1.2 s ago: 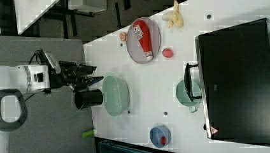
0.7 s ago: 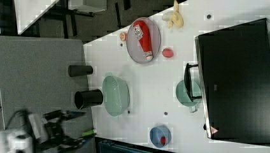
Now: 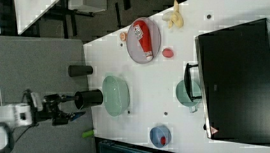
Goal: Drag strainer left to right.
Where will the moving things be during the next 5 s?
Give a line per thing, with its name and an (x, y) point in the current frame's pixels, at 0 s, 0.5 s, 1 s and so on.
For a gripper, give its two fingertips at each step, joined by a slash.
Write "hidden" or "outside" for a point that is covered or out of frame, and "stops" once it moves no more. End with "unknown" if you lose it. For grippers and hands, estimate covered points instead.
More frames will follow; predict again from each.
green oval strainer: (116, 96) (116, 96) (116, 96) (116, 96) (118, 95) (120, 95) (125, 94) (136, 92) (146, 90) (152, 91) (157, 91)
black robot gripper: (78, 98)/(86, 113) (92, 95)/(97, 110) (105, 93)/(108, 107) (118, 90)/(120, 105) (120, 88)/(122, 104) (122, 87)/(124, 104) (129, 84)/(131, 103) (141, 81)/(143, 100) (152, 78)/(154, 98) (158, 77)/(162, 96) (164, 76)/(169, 93)

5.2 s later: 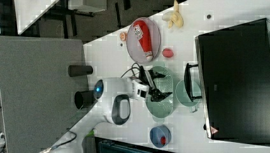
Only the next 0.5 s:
black robot gripper: (166, 76)/(173, 93) (126, 82)/(134, 99)

